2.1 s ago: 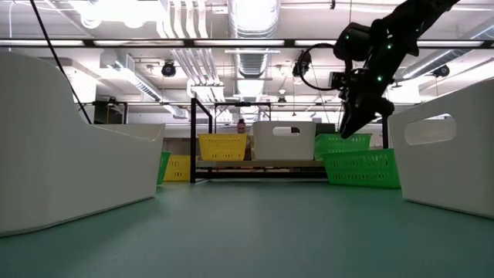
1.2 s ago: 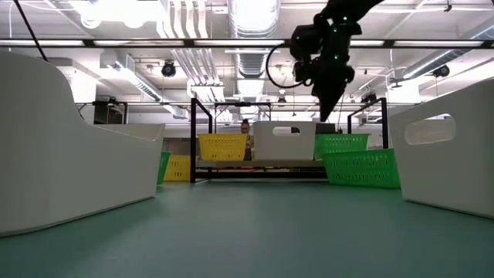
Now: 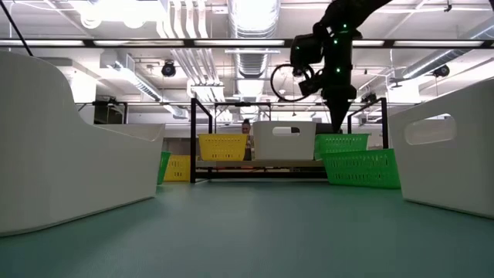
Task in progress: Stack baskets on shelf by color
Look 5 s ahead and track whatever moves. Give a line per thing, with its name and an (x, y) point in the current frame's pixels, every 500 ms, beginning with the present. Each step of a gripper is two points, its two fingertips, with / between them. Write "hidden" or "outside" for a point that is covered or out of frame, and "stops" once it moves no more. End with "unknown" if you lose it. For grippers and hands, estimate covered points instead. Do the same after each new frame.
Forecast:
robot's left gripper: outside outside outside outside outside outside outside outside (196, 30)/(198, 24) (134, 104)/(140, 102) (142, 107)/(149, 104)
robot's right gripper: (328, 131)/(328, 131) (345, 136)/(345, 136) (321, 129)/(321, 129) (318, 140)/(318, 140) (315, 142)/(315, 142) (303, 119)/(303, 119) (298, 63)/(298, 63) (320, 62)/(320, 63) stops

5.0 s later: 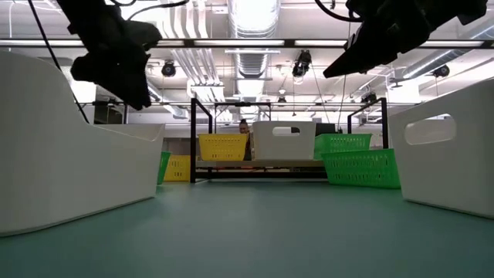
green perforated basket: (136, 169) (136, 169) (135, 169) (176, 165) (216, 160) (233, 165) (234, 169) (234, 169) (246, 157) (283, 117) (325, 77)
robot's left gripper: (142, 107)/(149, 104) (159, 138)/(166, 136) (156, 157)/(164, 157) (171, 154)/(172, 154) (248, 104)/(248, 104) (247, 112)/(247, 106) outside (211, 3)/outside (209, 1)/outside outside outside
robot's right gripper: (320, 61)/(320, 61) (321, 61)/(321, 62) (321, 62)/(321, 62) (323, 65)/(323, 65) (323, 64)/(322, 65) (311, 58)/(308, 67) (258, 73)/(254, 81) (220, 135)/(218, 136) (216, 127)/(216, 127) (280, 36)/(280, 36) (317, 58)/(317, 58)

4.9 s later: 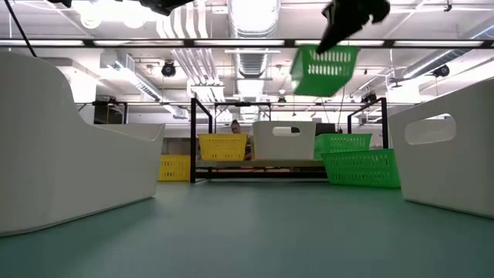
green perforated basket: (323, 71) (337, 115) (340, 121) (342, 123) (342, 124) (342, 129) (342, 136) (343, 143) stops
robot's right gripper: (313, 50)/(313, 50) (325, 100)/(325, 100) (328, 107)/(328, 107) (329, 109)/(328, 109) (325, 93)/(325, 93) (327, 102)/(327, 102) (320, 95)/(320, 95) (325, 112)/(325, 112) (314, 122)/(314, 122) (304, 129)/(304, 129) (309, 134)/(309, 134)

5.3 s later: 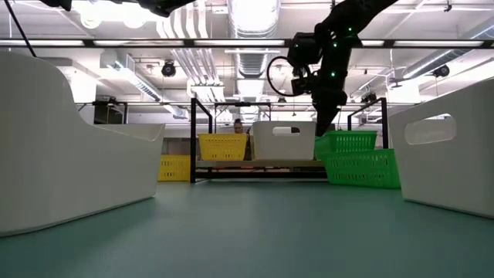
yellow perforated basket: (167, 168) (167, 168) (167, 168) (167, 168) (167, 168) (167, 168) (166, 166) (164, 163) (144, 99) (159, 36) (177, 27)
robot's left gripper: outside outside outside outside (187, 59)/(189, 60) (146, 123)/(147, 124) (156, 156)/(157, 159) (145, 161)/(145, 161) (135, 99)/(135, 99) (144, 26)/(144, 26) (150, 1)/(150, 1)
robot's right gripper: (312, 134)/(312, 134) (313, 101)/(313, 101) (340, 76)/(340, 76) (313, 74)/(313, 74) (315, 53)/(315, 53) (330, 50)/(330, 50) (332, 59)/(332, 59) (329, 55)/(329, 55) (329, 56)/(329, 56) (323, 50)/(322, 51) outside

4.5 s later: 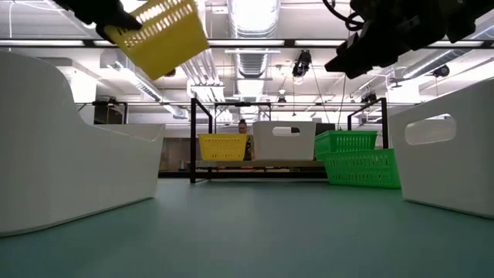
yellow perforated basket: (159, 36) (177, 27) (191, 28) (204, 29) (218, 31) (240, 49) (260, 78) (241, 92) (229, 106) (227, 120) (224, 131)
robot's left gripper: (144, 26)/(144, 26) (150, 1)/(150, 1) outside outside outside outside (172, 4)/(177, 3) (157, 18)/(164, 20) stops
robot's right gripper: (323, 50)/(322, 51) outside outside outside outside outside (250, 58)/(250, 58) (219, 58)/(219, 58) (214, 95)/(214, 95) (211, 113)/(211, 113) (209, 118)/(209, 117)

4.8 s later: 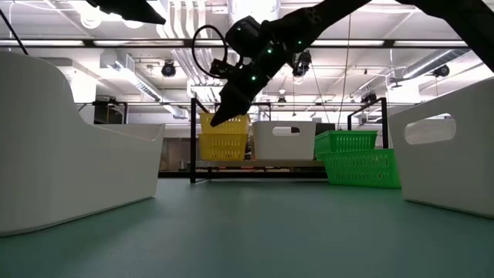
yellow perforated basket: (225, 128) (224, 136) (223, 144) stops
robot's left gripper: (157, 19)/(164, 21) (157, 19)/(165, 21) (157, 19)/(165, 21) (163, 16)/(169, 16) (169, 10)/(175, 9) (171, 10)/(176, 9) (171, 10)/(176, 9) (174, 14)/(180, 14) stops
robot's right gripper: (209, 117)/(209, 117) (209, 118)/(211, 117) (227, 77)/(228, 79) (258, 48)/(254, 55) (298, 35)/(293, 40) (303, 26)/(300, 30) (303, 34)/(300, 37) (324, 56)/(320, 60) (385, 116)/(375, 119) (384, 113)/(376, 118) (404, 119)/(396, 125)

